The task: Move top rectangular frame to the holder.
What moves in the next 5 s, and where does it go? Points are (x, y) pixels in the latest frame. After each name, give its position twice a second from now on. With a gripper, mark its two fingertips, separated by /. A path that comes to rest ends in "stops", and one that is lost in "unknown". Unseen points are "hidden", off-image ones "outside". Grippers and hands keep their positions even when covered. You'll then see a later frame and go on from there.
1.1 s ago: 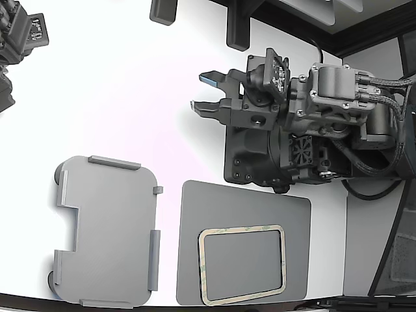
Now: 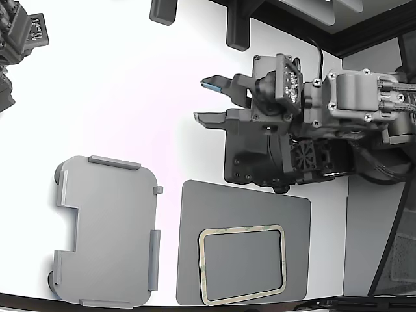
tan rectangular frame: (243, 263) (243, 263) (243, 263) (243, 263) (243, 263) (243, 263) (229, 270) (211, 278) (188, 275) (157, 257) (125, 239)
robot gripper: (201, 83)/(194, 116) (207, 152)/(202, 185) (231, 202)/(229, 232) (243, 216)/(241, 240) (240, 221)/(239, 237) (237, 226)/(236, 234) (230, 229)/(229, 235) (222, 233)/(220, 238) (208, 231)/(205, 235) (183, 220)/(180, 224) (158, 210)/(156, 214)

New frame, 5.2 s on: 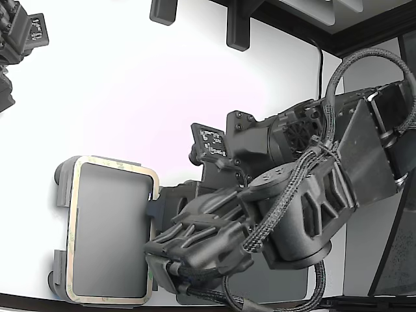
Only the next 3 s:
robot gripper: (148, 206)/(146, 209) (148, 206)/(146, 209) (146, 206)/(144, 209) (146, 205)/(144, 209) (151, 183)/(140, 191) (179, 93)/(164, 113) (197, 78)/(187, 105)

